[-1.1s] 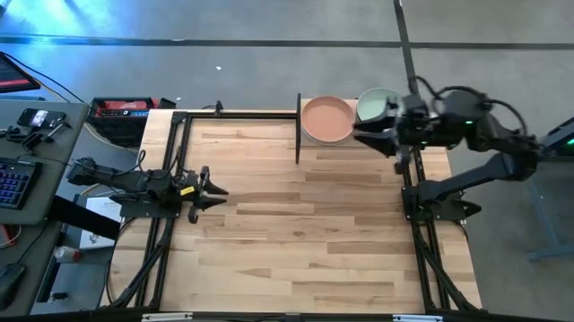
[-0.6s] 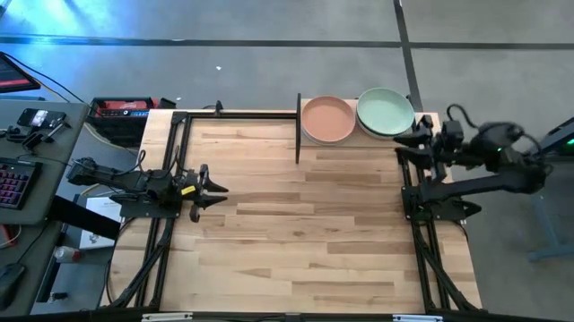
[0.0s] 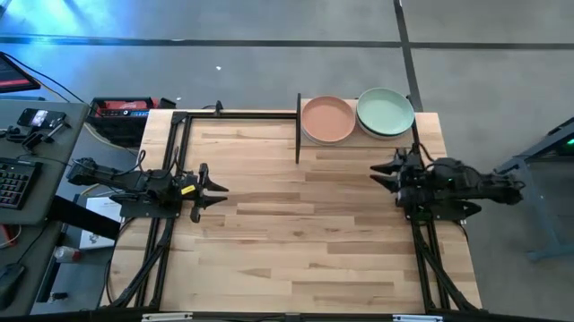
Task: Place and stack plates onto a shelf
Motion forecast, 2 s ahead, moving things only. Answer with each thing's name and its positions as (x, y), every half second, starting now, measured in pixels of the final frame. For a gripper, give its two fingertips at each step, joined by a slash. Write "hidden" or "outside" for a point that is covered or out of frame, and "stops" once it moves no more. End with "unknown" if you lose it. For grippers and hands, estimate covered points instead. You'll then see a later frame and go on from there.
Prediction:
robot's right gripper: (371, 175)/(371, 168) (360, 183)/(360, 177) stops

